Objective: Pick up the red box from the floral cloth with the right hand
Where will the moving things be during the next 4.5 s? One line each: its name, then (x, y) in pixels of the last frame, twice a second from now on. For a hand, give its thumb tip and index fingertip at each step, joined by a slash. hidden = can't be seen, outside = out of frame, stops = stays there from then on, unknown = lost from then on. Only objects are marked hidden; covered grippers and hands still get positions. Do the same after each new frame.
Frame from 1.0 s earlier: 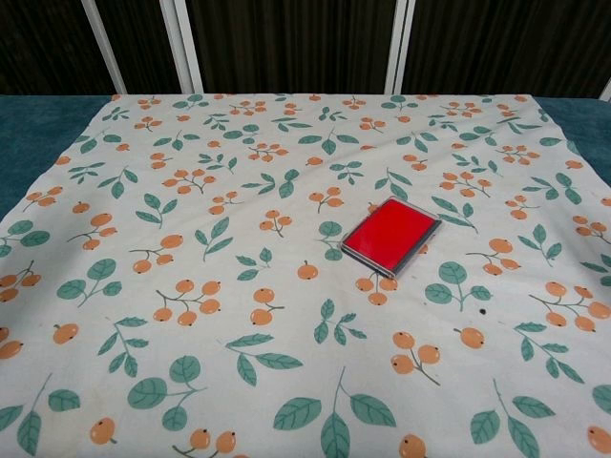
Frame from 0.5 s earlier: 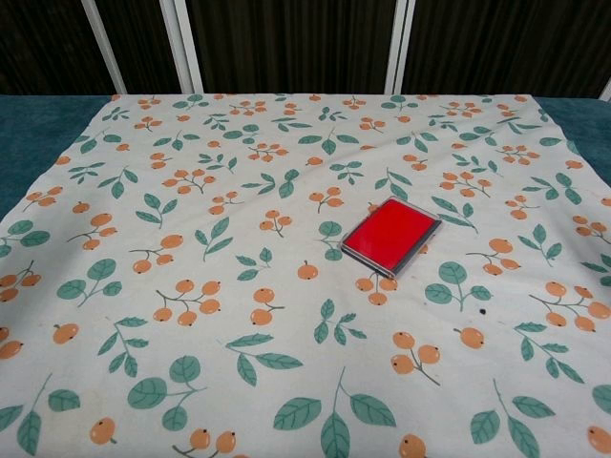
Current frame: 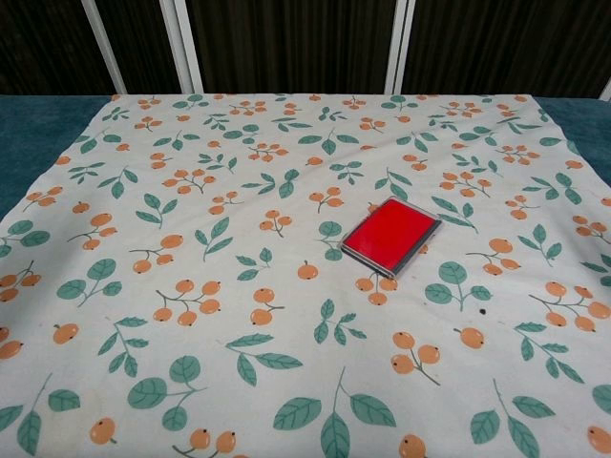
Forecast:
red box: (390, 237) (390, 237) (390, 237) (390, 237) (390, 237) (390, 237) (391, 237) (393, 227) (398, 181) (423, 98)
robot hand: outside outside (550, 236)/(473, 143) (456, 244)/(390, 172) (434, 256)/(369, 193) (420, 262)/(356, 206) (413, 265)/(354, 218) (413, 256)/(362, 212) (414, 214)/(369, 159) (433, 135)/(398, 68)

